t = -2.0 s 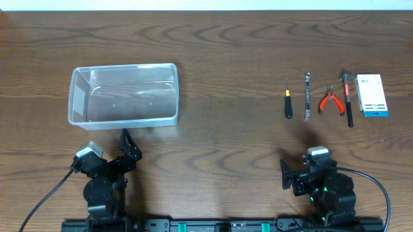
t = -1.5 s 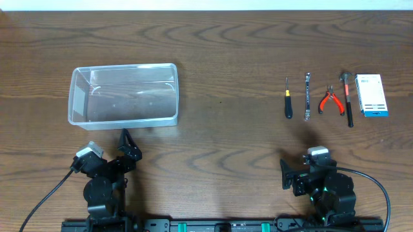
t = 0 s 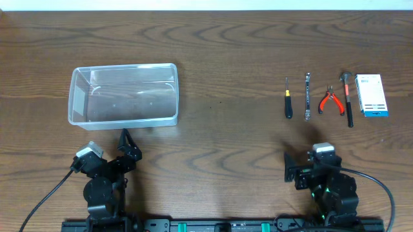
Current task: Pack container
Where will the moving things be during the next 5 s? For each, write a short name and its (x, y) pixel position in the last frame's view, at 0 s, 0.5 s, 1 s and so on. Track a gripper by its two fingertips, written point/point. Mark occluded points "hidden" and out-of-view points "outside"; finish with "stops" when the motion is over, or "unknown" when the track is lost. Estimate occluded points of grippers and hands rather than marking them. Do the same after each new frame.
clear plastic container: (124, 96) (124, 96) (124, 96) (124, 96) (124, 96) (124, 96) (124, 96) (129, 98) (156, 92) (197, 83) (203, 89)
robot's left gripper: (101, 139)/(129, 128) (101, 133)/(130, 124) (98, 123)/(131, 115) (90, 101)/(125, 92) (94, 108)/(130, 102) (97, 115)/(132, 108) stops
robot's right gripper: (286, 154)/(319, 150) (276, 144)/(305, 138) (274, 105)/(306, 104) (209, 57)/(239, 50) (171, 84)/(199, 79) (162, 91)/(189, 87) (167, 98)/(185, 95) (175, 96)/(180, 95) (203, 92)/(204, 92) (251, 88)/(252, 88) (260, 96)/(264, 96)

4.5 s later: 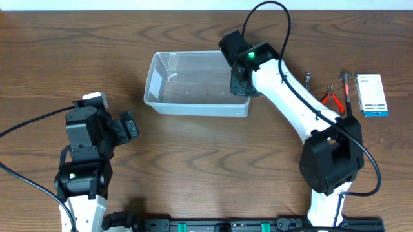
clear plastic container: (197, 83) (203, 89) (205, 92) (205, 92) (205, 91) (205, 88) stops
robot's right gripper: (251, 88)/(252, 88) (260, 96)/(264, 96) (276, 96)/(276, 96) (257, 126)/(257, 126) (233, 128)/(233, 128) (241, 112)/(241, 112) (345, 66)/(345, 66) (368, 74)/(393, 81) (365, 88)/(397, 92) (358, 95)/(388, 99) (358, 93)/(382, 98)

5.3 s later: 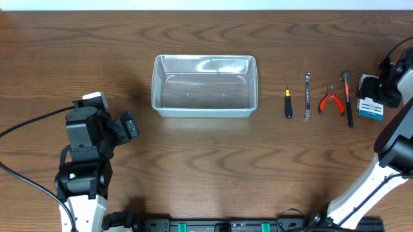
white and blue box: (372, 97) (371, 68) (320, 61) (258, 80) (233, 89) stops
robot's right gripper: (360, 95)/(379, 101) (362, 75)/(383, 82) (265, 47)/(289, 45) (217, 79)/(239, 80) (222, 85)/(245, 87) (268, 36)/(307, 42) (340, 70)/(374, 79) (332, 84)/(355, 88) (333, 82)/(351, 86) (335, 85)/(345, 87) (333, 84)/(348, 88)

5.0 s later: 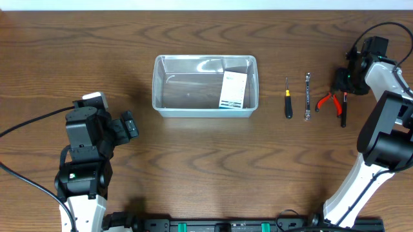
small hammer: (345, 99) (345, 99) (345, 97) (352, 90) (315, 75) (242, 61) (199, 71) (199, 77) stops
robot's right gripper: (334, 84)/(347, 88) (338, 83)/(355, 88) (344, 85)/(351, 87) (347, 87)/(348, 87) (359, 41)/(360, 42) (211, 50)/(211, 49) (182, 61)/(182, 59) (174, 68)/(178, 51) (245, 17)/(267, 1) (315, 68)/(336, 72) (331, 97)/(345, 102)

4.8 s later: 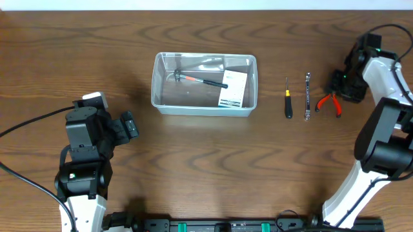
small hammer: (201, 79) (201, 79) (201, 79) (201, 79) (201, 79) (199, 82) (190, 94) (190, 98) stops
red-handled pliers: (329, 102) (329, 102) (329, 101) (339, 73) (259, 68) (183, 73) (183, 91) (185, 96) stops
robot's right gripper: (327, 92)/(343, 98) (331, 103)/(342, 106) (334, 105)/(337, 105) (344, 82)/(345, 82) (240, 36)/(241, 35) (188, 64)/(188, 63) (185, 88)/(185, 86) (198, 86)/(211, 60) (329, 30)/(366, 38) (301, 83)/(325, 90) (301, 100)/(316, 104)

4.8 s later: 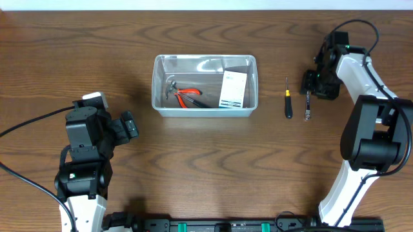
silver wrench: (308, 96) (308, 96) (308, 96) (312, 87) (288, 41) (227, 42) (193, 65) (194, 72) stops
robot's right gripper: (302, 92)/(318, 96) (303, 101)/(313, 104) (308, 105)/(316, 107) (311, 106)/(311, 106) (303, 43)/(304, 43) (199, 60)/(199, 59) (199, 72)/(199, 66) (214, 63)/(233, 41) (290, 64)/(315, 69) (280, 102)/(297, 106) (280, 104)/(293, 106)

